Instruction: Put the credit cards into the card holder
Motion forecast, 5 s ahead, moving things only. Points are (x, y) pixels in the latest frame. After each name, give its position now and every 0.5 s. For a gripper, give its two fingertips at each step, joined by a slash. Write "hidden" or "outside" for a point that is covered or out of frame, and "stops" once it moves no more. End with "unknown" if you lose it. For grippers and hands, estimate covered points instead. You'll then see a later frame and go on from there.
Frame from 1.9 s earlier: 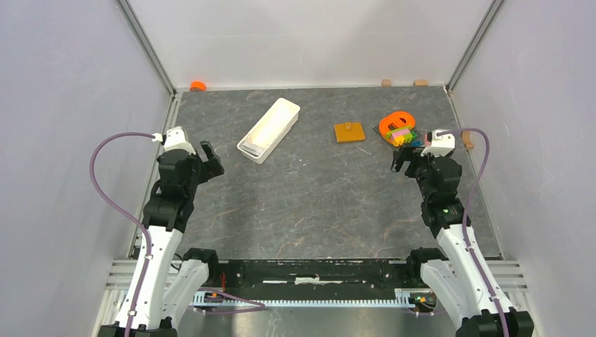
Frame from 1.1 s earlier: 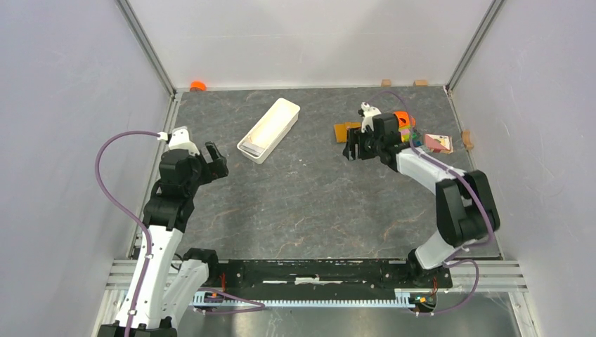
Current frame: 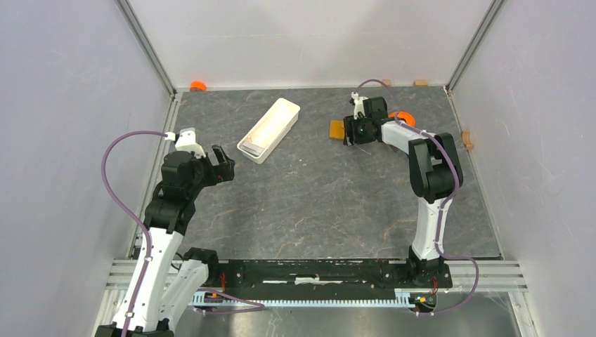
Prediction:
orange card holder: (344, 130) (341, 129) (340, 128) (340, 129) (337, 135) (332, 157) (329, 167) (328, 168) (327, 167) stops
robot's left gripper: (207, 165)/(232, 161) (207, 166)/(232, 161) (207, 165)/(232, 161) (209, 165)/(235, 161) (214, 165)/(238, 162) (226, 167)/(249, 166) (262, 189)/(280, 188) (289, 185)/(307, 183) (309, 177)/(320, 175) (317, 176)/(322, 175) (318, 176)/(318, 176)
robot's right gripper: (345, 143)/(357, 140) (329, 149)/(341, 142) (345, 123)/(357, 118) (340, 126)/(353, 120) (338, 127)/(344, 123) (347, 158)/(347, 158) (341, 180)/(341, 180) (342, 178)/(347, 178) (335, 177)/(341, 178) (330, 172)/(335, 173) (330, 170)/(335, 172)

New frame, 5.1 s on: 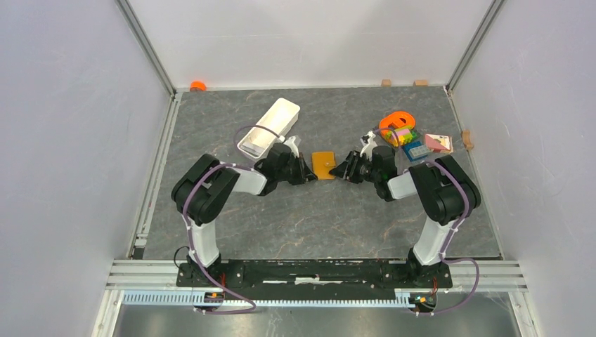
orange card holder: (323, 165) (318, 170) (322, 174) (323, 176) (320, 186) (315, 187) (304, 200) (303, 208) (302, 211) (300, 216) (298, 220)
robot's left gripper: (317, 178)/(317, 178) (311, 185)/(311, 185) (312, 190)/(312, 190) (307, 192)/(315, 196) (311, 179)/(317, 183) (312, 183)/(312, 183) (301, 196)/(301, 196) (303, 202)/(303, 202) (303, 205)/(303, 205) (301, 203)/(301, 203) (294, 222)/(294, 222)
robot's right gripper: (330, 172)/(335, 173) (328, 177)/(339, 177) (323, 179)/(331, 176) (326, 177)/(326, 177) (323, 184)/(323, 183) (323, 183)/(329, 169) (325, 200)/(328, 183) (317, 218)/(317, 205) (311, 225)/(310, 213) (309, 246)/(307, 241) (309, 220)/(322, 206)

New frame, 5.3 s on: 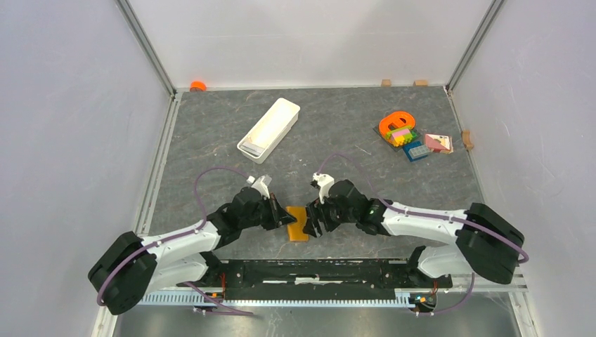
robot's left gripper: (295, 219)/(295, 219) (295, 220)/(295, 220) (287, 222)/(295, 220) (279, 217)/(296, 214) (283, 219)/(297, 217) (278, 218)/(289, 217) (271, 226)/(274, 225) (271, 228)/(271, 228) (272, 226)/(272, 226) (271, 229)/(271, 229) (262, 226)/(274, 223)
robot's right gripper: (304, 230)/(318, 219) (306, 222)/(317, 215) (312, 218)/(312, 218) (307, 214)/(307, 214) (305, 214)/(305, 214) (308, 213)/(308, 213) (317, 216)/(317, 216) (321, 221)/(330, 217) (303, 219)/(309, 215) (299, 227)/(304, 224) (301, 230)/(306, 227)

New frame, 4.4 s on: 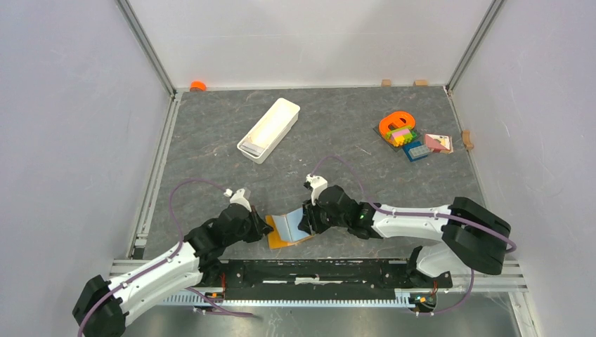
robot's left gripper: (271, 228)/(271, 228) (263, 228)/(272, 226) (265, 223)/(283, 219) (266, 221)/(285, 217) (269, 225)/(277, 223) (272, 226)/(272, 226) (272, 226)/(272, 226) (271, 227)/(271, 227) (273, 228)/(273, 228) (276, 226)/(278, 226) (263, 222)/(275, 219)
robot's right gripper: (299, 227)/(304, 223) (301, 230)/(306, 227) (298, 232)/(303, 228) (290, 238)/(295, 234) (287, 239)/(293, 234) (293, 229)/(300, 224) (299, 231)/(306, 227) (300, 232)/(307, 228) (290, 233)/(296, 230) (282, 240)/(288, 234) (279, 239)/(285, 233)

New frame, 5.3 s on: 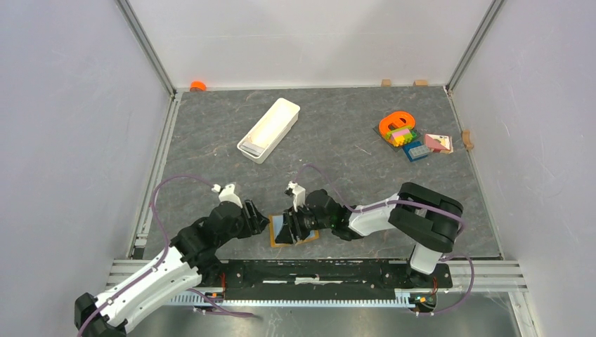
orange card holder: (294, 228) (297, 227) (297, 227) (299, 228) (301, 229) (304, 229) stops
robot's left gripper: (254, 223)/(268, 220) (263, 221)/(277, 218) (269, 226)/(280, 224) (274, 225)/(278, 225) (274, 223)/(282, 222) (257, 201)/(277, 197) (240, 170)/(264, 166) (240, 157)/(256, 153) (240, 148)/(253, 143) (243, 147)/(248, 145) (244, 146)/(247, 144)
robot's right gripper: (276, 241)/(282, 235) (275, 237)/(283, 230) (281, 237)/(290, 230) (289, 236)/(298, 230) (293, 236)/(301, 232) (294, 237)/(303, 230) stops

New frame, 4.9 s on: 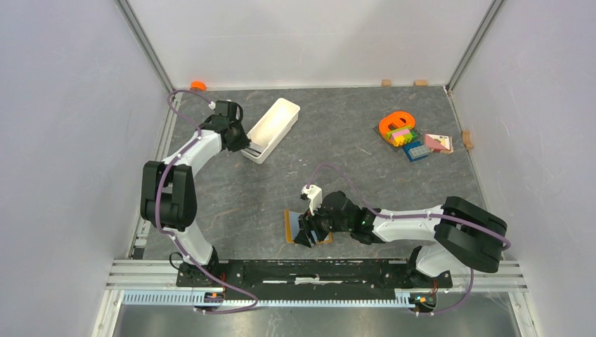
silver credit card: (250, 147) (248, 147) (246, 146) (245, 147) (255, 152) (297, 193) (305, 207) (310, 219) (321, 233) (316, 231) (316, 232)
robot's left gripper: (245, 146)/(247, 145) (242, 142)/(243, 142) (235, 140)/(235, 140) (233, 144)/(233, 144) (248, 150)/(248, 150) (289, 186)/(289, 186) (302, 213)/(302, 213) (303, 215)/(306, 219) (277, 210)/(296, 211) (280, 221)/(296, 218) (286, 223)/(292, 222)
robot's right gripper: (294, 240)/(304, 229) (295, 241)/(304, 229) (294, 242)/(304, 230) (294, 241)/(304, 229) (293, 235)/(303, 222) (314, 204)/(329, 186) (312, 224)/(314, 210) (313, 224)/(313, 224) (323, 233)/(323, 233) (318, 230)/(318, 230) (317, 232)/(317, 232)

